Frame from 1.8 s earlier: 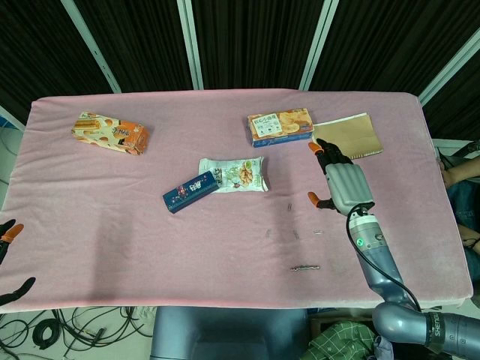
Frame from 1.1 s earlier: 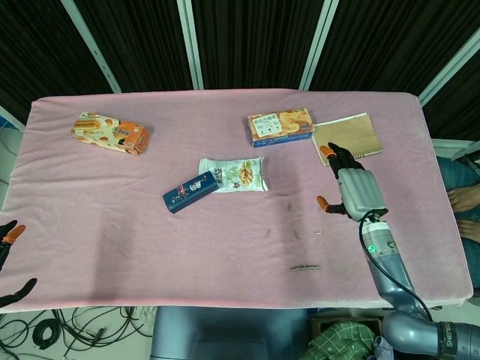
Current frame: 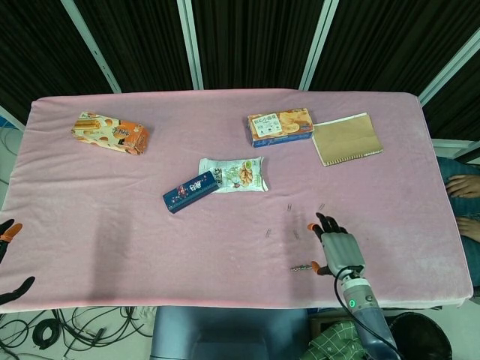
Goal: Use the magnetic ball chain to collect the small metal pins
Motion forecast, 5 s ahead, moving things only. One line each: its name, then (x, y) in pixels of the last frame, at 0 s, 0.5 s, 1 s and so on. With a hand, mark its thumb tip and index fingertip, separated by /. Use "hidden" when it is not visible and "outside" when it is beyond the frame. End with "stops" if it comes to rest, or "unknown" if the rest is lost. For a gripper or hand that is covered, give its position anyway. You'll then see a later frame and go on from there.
right robot hand: (312, 262)/(309, 228) (303, 275)/(299, 252) (296, 279)/(293, 261) (292, 277)/(291, 263) (292, 275)/(291, 264) (293, 273)/(293, 266) (291, 272)/(291, 266) stops

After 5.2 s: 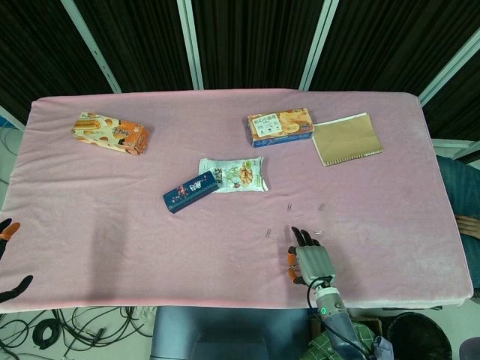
magnetic ball chain: (303, 266) (301, 260) (290, 257) (278, 249) (270, 236) (270, 230) (269, 229) (279, 229) (288, 230) stops
small metal paper clip: (268, 233) (268, 233) (268, 233) (268, 233) (268, 233) (268, 233) hidden hidden hidden (293, 235) (290, 233)
right robot hand: (289, 269)/(290, 265) (287, 263)/(288, 259) (278, 258)/(278, 253) (268, 247)/(269, 243) (266, 235)/(267, 231) (269, 229)/(270, 224) (268, 228)/(269, 224) (279, 229)/(280, 224) (288, 229)/(290, 224) stops

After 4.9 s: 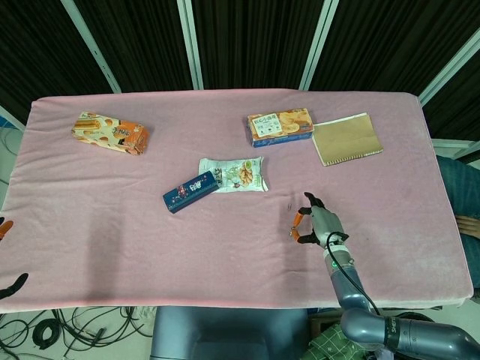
magnetic ball chain: (292, 231) (286, 223) (282, 208) (283, 201) (288, 203) (290, 203) (308, 197) (319, 202) (321, 203) (322, 204) (317, 210)
small metal paper clip: (292, 235) (286, 226) (281, 211) (282, 204) (287, 206) (289, 206) (307, 200) (318, 204) (320, 206) (320, 207) (316, 213)
small metal paper clip: hidden (285, 225) (282, 212) (282, 204) (288, 206) (289, 207) (307, 201) (319, 205) (320, 207) (321, 208) (317, 214)
small metal paper clip: (289, 207) hidden (289, 207) hidden (289, 207) (289, 207) (307, 200) (318, 204) (320, 206) (320, 206) (315, 213)
right robot hand: (293, 229)/(295, 225) (286, 221)/(288, 216) (283, 205)/(284, 201) (284, 198)/(285, 194) (288, 199)/(290, 195) (291, 201)/(293, 196) (311, 195)/(313, 191) (322, 198)/(324, 193) (324, 200)/(326, 196) (325, 201)/(327, 196) (320, 208)/(323, 203)

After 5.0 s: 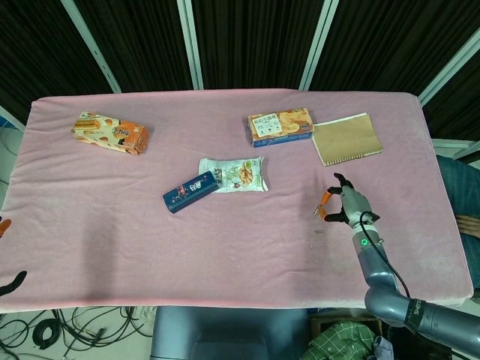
magnetic ball chain: (317, 210) (319, 229) (320, 232) (321, 231) (324, 228) (324, 229) (320, 228) (319, 226) (317, 223) (310, 224) (306, 226)
small metal paper clip: (316, 213) (318, 232) (319, 236) (319, 234) (322, 231) (322, 231) (318, 231) (317, 228) (315, 225) (309, 225) (306, 227)
small metal paper clip: (317, 214) (318, 232) (319, 236) (319, 234) (323, 232) (323, 232) (319, 231) (317, 229) (316, 225) (310, 226) (307, 228)
small metal paper clip: (315, 213) (317, 232) (318, 235) (319, 233) (321, 231) (322, 231) (318, 231) (316, 228) (315, 224) (309, 224) (306, 227)
small metal paper clip: (317, 213) (318, 232) (319, 236) (320, 234) (323, 231) (323, 232) (319, 232) (318, 229) (316, 225) (310, 225) (306, 227)
small metal paper clip: (318, 232) (318, 232) (318, 232) (319, 232) (319, 231) (319, 232) (316, 231) (315, 228) (314, 225) (309, 225) (305, 226)
right robot hand: (320, 208)/(323, 203) (322, 227)/(324, 223) (323, 231)/(325, 227) (324, 229)/(326, 225) (327, 227)/(329, 222) (328, 227)/(330, 223) (324, 227)/(326, 222) (322, 225)/(324, 220) (319, 222)/(321, 218) (310, 223)/(312, 219) (305, 226)/(307, 221)

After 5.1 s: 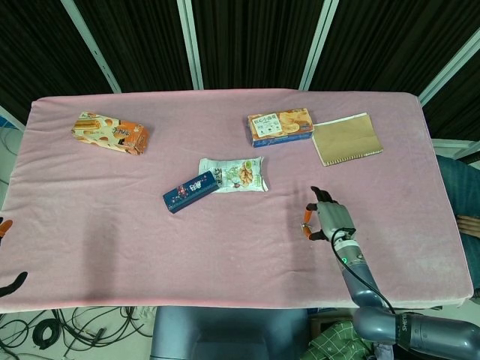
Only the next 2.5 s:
magnetic ball chain: (305, 227) (304, 229) (295, 229) stops
right robot hand: (305, 227)/(306, 222) (302, 229)/(302, 225) (293, 237)/(288, 215) (298, 237)/(296, 196) (335, 239)/(337, 191) (367, 259)/(371, 208)
left robot hand: (27, 272)/(12, 220) (26, 272)/(11, 220) (26, 272)/(11, 220) (25, 272)/(10, 220) (28, 273)/(14, 221) (35, 277)/(23, 224)

